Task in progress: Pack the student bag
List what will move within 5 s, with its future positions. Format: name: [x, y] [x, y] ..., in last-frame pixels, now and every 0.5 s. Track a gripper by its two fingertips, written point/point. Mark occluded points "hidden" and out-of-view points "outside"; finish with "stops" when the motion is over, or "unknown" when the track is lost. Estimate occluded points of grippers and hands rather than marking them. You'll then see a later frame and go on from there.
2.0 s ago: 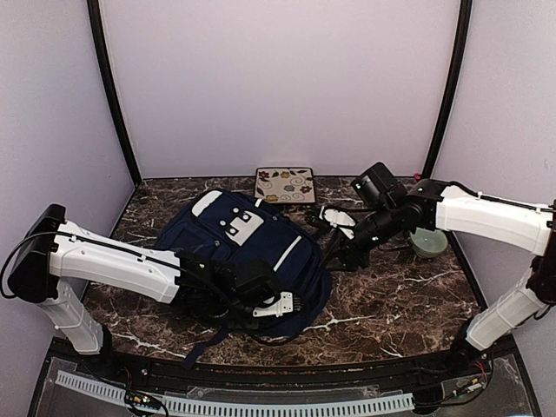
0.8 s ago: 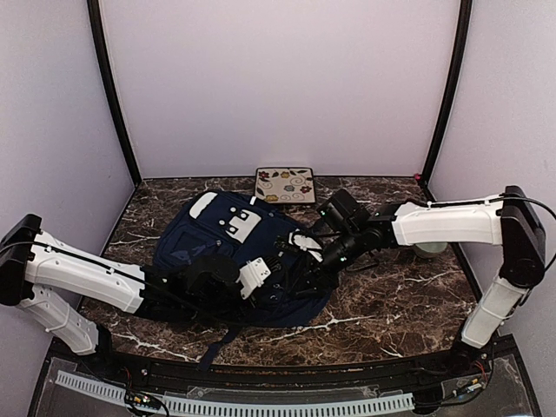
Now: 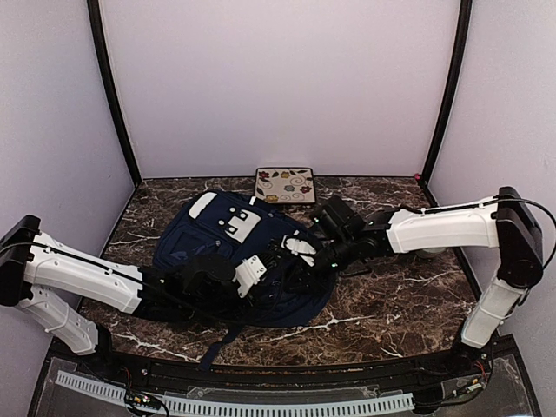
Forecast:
navy blue backpack: [243, 260] [243, 260] [243, 264] [239, 269] [239, 270] [239, 270] [237, 273] [234, 275] [234, 275] [236, 271] [237, 270]
robot's left gripper: [266, 286]/[267, 288] [264, 288]/[265, 290] [250, 292]/[251, 293] [223, 291]/[232, 302] [272, 281]/[285, 296] [271, 279]/[274, 282] [269, 288]/[270, 290] [260, 293]/[261, 295] [261, 296]/[262, 297] [275, 281]/[281, 291] [213, 210]/[248, 233]
robot's right gripper: [286, 290]/[287, 287] [304, 281]/[305, 280] [323, 263]/[324, 262] [305, 274]/[306, 273] [306, 277]/[306, 275] [308, 274]/[308, 272] [317, 266]/[317, 265] [303, 257]/[303, 256] [317, 233]/[321, 225] [354, 196]/[362, 187] [384, 168]/[411, 157]

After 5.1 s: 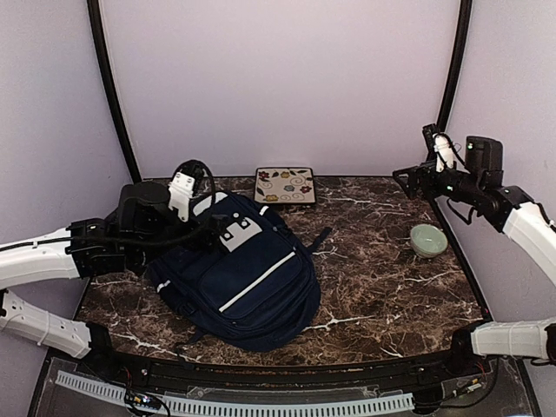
robot's left gripper: [191, 203]/[228, 220] [145, 213]/[182, 223] [148, 213]/[185, 224] [150, 213]/[186, 225] [153, 214]/[188, 227] [154, 214]/[189, 228] [155, 215]/[190, 228] [155, 215]/[191, 229] stops
robot's right gripper: [392, 174]/[420, 166] [397, 177]/[424, 176] [394, 185]/[420, 183] [392, 191]/[418, 189] stops

